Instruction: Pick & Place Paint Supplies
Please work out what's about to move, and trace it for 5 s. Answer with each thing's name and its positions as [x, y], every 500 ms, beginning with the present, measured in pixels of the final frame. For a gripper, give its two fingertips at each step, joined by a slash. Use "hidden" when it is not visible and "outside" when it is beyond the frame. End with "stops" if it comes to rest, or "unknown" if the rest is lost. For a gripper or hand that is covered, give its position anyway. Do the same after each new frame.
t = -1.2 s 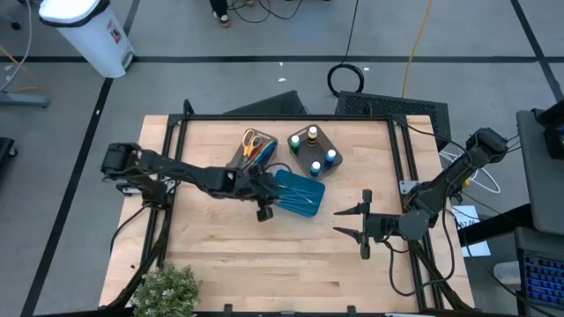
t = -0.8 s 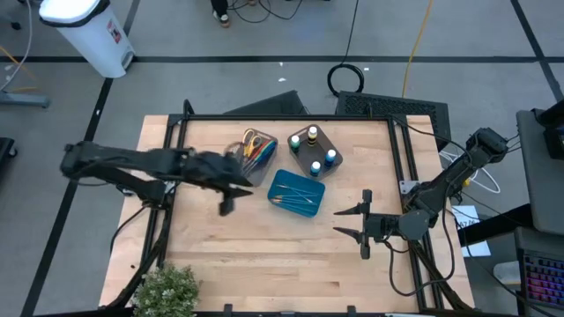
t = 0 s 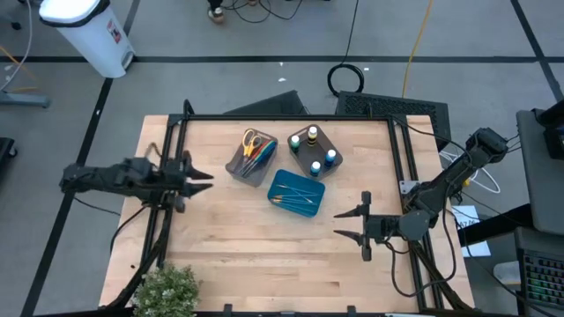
robot's right gripper: [334, 230]/[334, 218] [338, 227]/[338, 215] [362, 206]/[361, 195] [364, 202]/[362, 191] [356, 201]/[354, 192] [352, 193]/[352, 184] stops

